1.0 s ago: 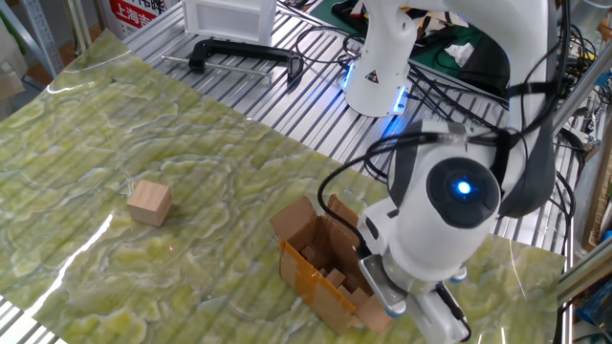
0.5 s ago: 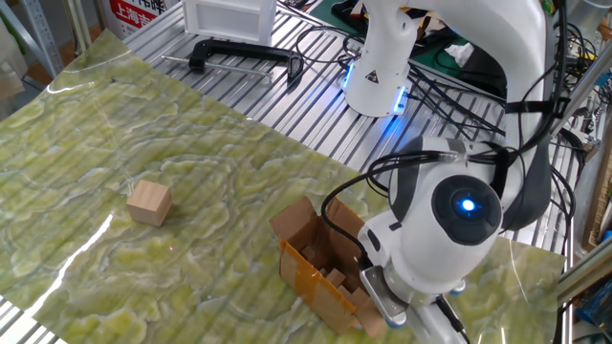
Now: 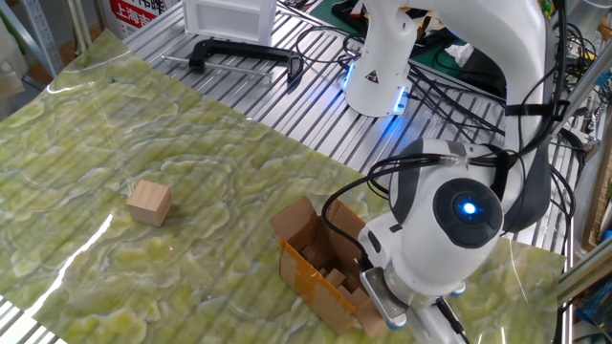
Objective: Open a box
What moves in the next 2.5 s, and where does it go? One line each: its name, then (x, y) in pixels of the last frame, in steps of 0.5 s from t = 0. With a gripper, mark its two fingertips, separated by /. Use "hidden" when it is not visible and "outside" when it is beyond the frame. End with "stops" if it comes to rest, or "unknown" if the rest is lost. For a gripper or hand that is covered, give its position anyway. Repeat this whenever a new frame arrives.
gripper: (386, 313)/(386, 313) (387, 307)/(387, 307) (388, 297)/(388, 297) (381, 275)/(381, 275) (367, 264)/(367, 264) (351, 258)/(351, 258)

